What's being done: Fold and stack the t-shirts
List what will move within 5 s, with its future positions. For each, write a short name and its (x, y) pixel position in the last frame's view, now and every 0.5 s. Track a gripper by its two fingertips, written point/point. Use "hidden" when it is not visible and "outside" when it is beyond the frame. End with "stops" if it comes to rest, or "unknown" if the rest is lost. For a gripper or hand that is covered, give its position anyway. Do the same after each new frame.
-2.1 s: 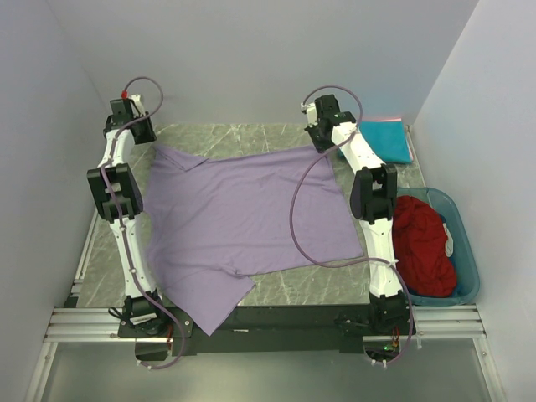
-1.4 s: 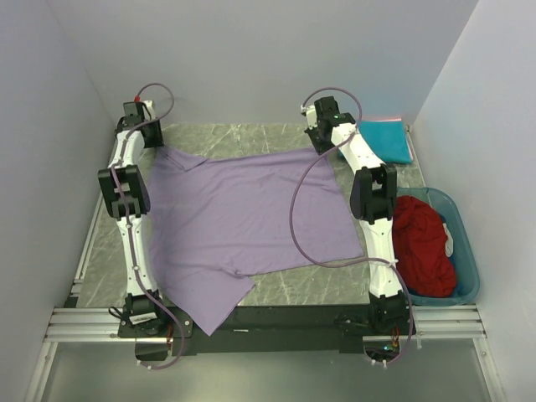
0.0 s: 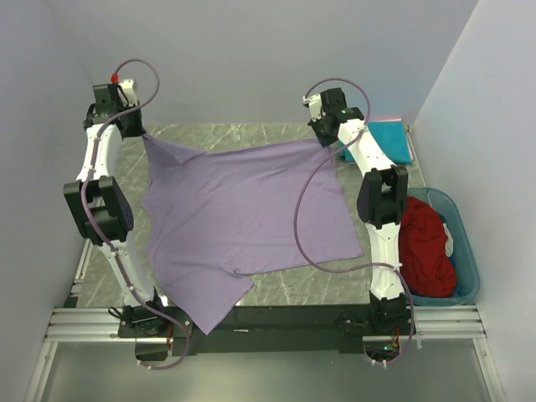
purple t-shirt: (237, 216) (238, 222) (239, 227) (240, 229) (240, 230) (240, 231) (240, 231) (237, 229) stops
robot's left gripper: (144, 131)/(144, 131) (145, 156)/(145, 156) (154, 192)/(154, 192) (154, 202)/(154, 202) (154, 204)/(154, 204) (153, 209)/(162, 208) (155, 188)/(161, 187) (160, 189)/(162, 188) (147, 171)/(160, 170) (187, 204)/(199, 207) (191, 210)/(201, 213)
robot's right gripper: (325, 144)/(325, 144) (325, 150)/(325, 150) (328, 154)/(328, 154) (330, 167)/(330, 167) (334, 162)/(334, 162) (339, 172)/(347, 165) (326, 157)/(328, 155) (328, 176)/(330, 174) (326, 170)/(333, 163) (329, 187)/(334, 179) (328, 189)/(332, 181)

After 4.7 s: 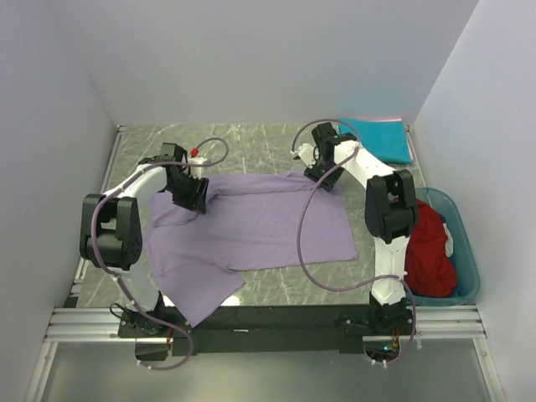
robot's left gripper: (194, 209)/(205, 212) (194, 212)/(196, 212) (186, 195)/(186, 195) (183, 211)/(184, 211) (163, 185)/(172, 185) (152, 190)/(168, 187) (148, 194)/(166, 186) (150, 195)/(167, 186) (150, 192)/(167, 183) (153, 196)/(169, 185) (151, 195)/(164, 182)
robot's right gripper: (328, 191)/(333, 183) (331, 183)/(332, 180) (332, 172)/(332, 172) (337, 186)/(337, 185) (333, 152)/(338, 148) (331, 176)/(342, 173) (329, 183)/(337, 182) (330, 179)/(335, 178) (333, 177)/(333, 177) (334, 170)/(334, 170) (331, 171)/(336, 170)

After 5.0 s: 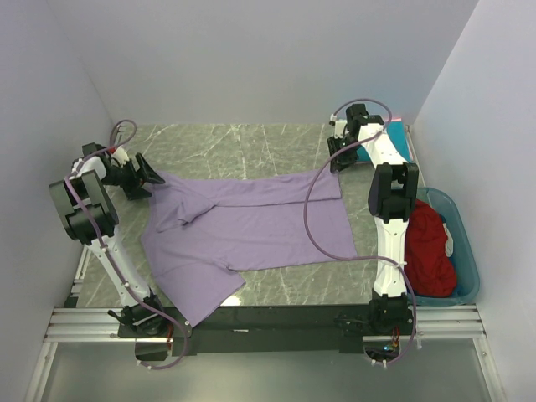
robot's left gripper: (151, 194)/(164, 182) (153, 180)/(161, 175) (158, 211)/(167, 208) (157, 227)/(168, 222) (158, 227)/(169, 223) (160, 226)/(168, 223) (165, 224)/(165, 224) (161, 216)/(161, 216) (153, 224)/(164, 220) (161, 223)/(161, 223) (160, 223)/(160, 223)
robot's right gripper: (331, 172)/(337, 171) (327, 172)/(330, 171) (294, 184)/(296, 183) (211, 196)/(224, 195) (199, 202)/(212, 205) (194, 210)/(205, 213) (200, 215)/(200, 215) (198, 205)/(198, 205) (200, 207)/(200, 207) stops

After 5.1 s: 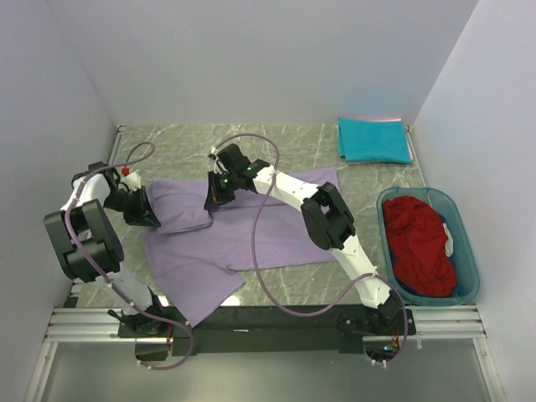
purple t-shirt: (234, 229) (234, 229) (235, 229) (235, 229) (235, 229) (234, 223) (234, 214) stops
robot's left gripper: (160, 225)/(160, 225) (161, 234)/(161, 234) (163, 243)/(163, 243) (160, 214)/(168, 212) (169, 206)/(172, 206) (167, 197)/(171, 196) (160, 172)/(174, 170) (135, 179)/(154, 189) (151, 225)/(161, 233) (152, 238)/(161, 247) (151, 245)/(159, 257)
robot's right gripper: (205, 209)/(205, 209) (205, 209)/(205, 209) (206, 213)/(206, 213) (219, 214)/(232, 210) (300, 182)/(304, 181) (316, 185)/(318, 184) (316, 169)/(326, 161) (332, 196)/(346, 179) (340, 254)/(346, 239) (341, 247)/(342, 243) (341, 246)/(341, 246)

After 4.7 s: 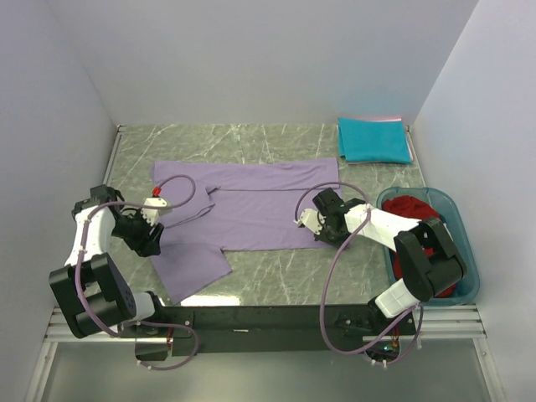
purple t-shirt: (234, 214) (234, 214) (234, 214) (237, 208) (239, 200) stops
robot's left gripper: (152, 242)/(160, 252) (152, 246)/(158, 258) (154, 255)/(154, 256) (146, 231)/(146, 231) (154, 206)/(154, 206) (158, 201)/(158, 201) (158, 197)/(158, 197) (159, 198)/(159, 198) (134, 199)/(145, 204) (140, 224)/(151, 225) (137, 216)/(147, 217)
robot's right gripper: (342, 246)/(342, 245) (341, 246)/(341, 246) (342, 246)/(342, 246) (345, 240)/(345, 240) (345, 215)/(345, 215) (344, 210)/(344, 210) (343, 206)/(343, 206) (343, 205)/(343, 205) (340, 201)/(353, 191) (337, 215)/(352, 212) (341, 218)/(345, 217)

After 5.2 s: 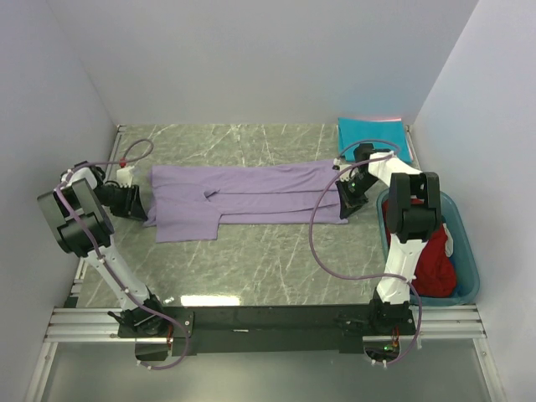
robot's left gripper: (142, 218)/(147, 218) (146, 228)/(146, 228) (137, 221)/(144, 221) (165, 226)/(173, 231) (192, 201)/(199, 208) (193, 208)/(198, 214) (195, 213)/(195, 214) (187, 214)/(187, 214) (184, 207)/(187, 210) (153, 225)/(160, 229) (151, 253)/(161, 258)
robot's right gripper: (342, 218)/(342, 218) (345, 222)/(345, 222) (350, 212)/(356, 209) (333, 209)/(339, 202) (339, 212)/(344, 203) (341, 215)/(345, 207) (344, 214)/(344, 214) (344, 206)/(344, 206) (341, 203)/(344, 197) (306, 198)/(313, 190) (231, 249)/(240, 242)

